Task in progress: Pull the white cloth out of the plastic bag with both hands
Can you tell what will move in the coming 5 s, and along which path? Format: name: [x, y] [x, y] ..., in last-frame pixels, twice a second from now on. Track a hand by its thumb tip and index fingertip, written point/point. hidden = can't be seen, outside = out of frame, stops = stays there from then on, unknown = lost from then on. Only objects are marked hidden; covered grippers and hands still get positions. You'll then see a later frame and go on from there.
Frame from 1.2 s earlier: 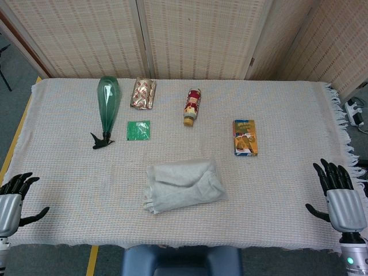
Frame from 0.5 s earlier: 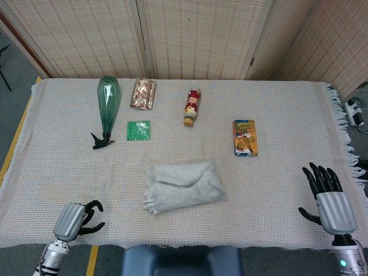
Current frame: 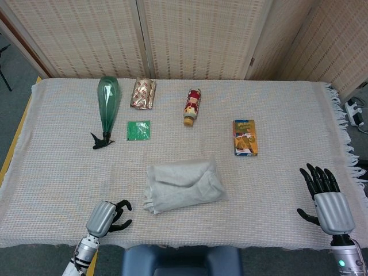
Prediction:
left robot hand: [131, 220]/[131, 210] [144, 216]/[142, 205] [148, 211]/[148, 201] [150, 208]/[152, 202] [150, 207]/[151, 202] [147, 206]/[148, 201] stops
right robot hand: [297, 209]/[300, 169] [299, 209]/[303, 168] [301, 208]/[306, 167] [303, 208]/[308, 166] [302, 208]/[307, 167] [296, 210]/[299, 169] [287, 211]/[286, 171] [269, 207]/[269, 179] [243, 203]/[245, 194] [233, 200]/[236, 192] [226, 197]/[230, 192]

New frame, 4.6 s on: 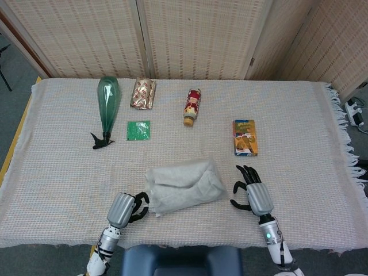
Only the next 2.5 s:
white cloth: [183, 186] [183, 186] [183, 186] [181, 187] [147, 190] [136, 191]
translucent plastic bag: [187, 186] [187, 186] [187, 185] [197, 184] [229, 181] [247, 181]
left robot hand: [147, 208]/[148, 203] [147, 206]/[147, 202] [145, 205]/[145, 201] [134, 199]/[135, 194] [98, 190]/[98, 185] [91, 192]/[86, 170]
right robot hand: [231, 200]/[235, 193] [225, 197]/[228, 192] [226, 196]/[228, 193] [240, 190]/[242, 187] [272, 179]/[275, 176] [289, 186]/[289, 169]

